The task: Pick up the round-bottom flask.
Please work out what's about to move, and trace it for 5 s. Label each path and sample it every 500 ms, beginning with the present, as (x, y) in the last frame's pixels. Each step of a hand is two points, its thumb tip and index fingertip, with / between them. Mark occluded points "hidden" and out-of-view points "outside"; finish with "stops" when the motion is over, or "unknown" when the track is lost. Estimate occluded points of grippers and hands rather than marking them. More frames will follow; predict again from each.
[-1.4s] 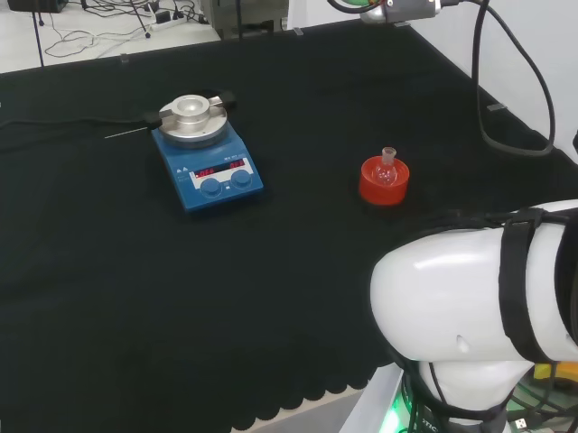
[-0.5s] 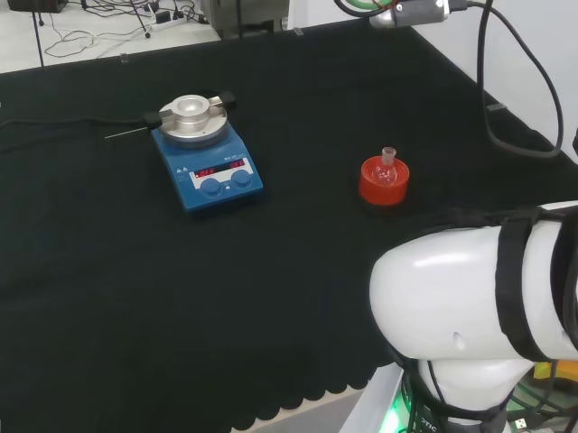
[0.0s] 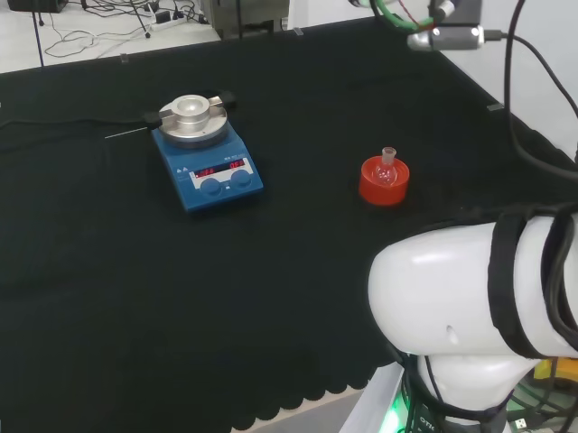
white robot hand: outside outside outside (379, 111)/(403, 97) (372, 134)/(392, 118) (368, 143)/(389, 127) (364, 148)/(384, 131) (369, 156)/(389, 138) (381, 160)/(401, 141) (395, 162)/(415, 143) (396, 162)/(416, 143)

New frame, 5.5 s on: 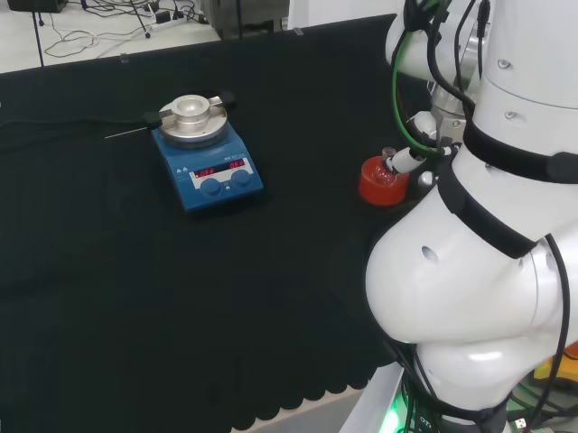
white robot hand: (386, 164)/(406, 145) (376, 164)/(397, 144) (379, 164)/(399, 145) (382, 165)/(402, 146) (386, 165)/(404, 146) (385, 165)/(401, 146) (384, 166)/(398, 147) (382, 166)/(394, 147) (378, 167)/(389, 149) stops

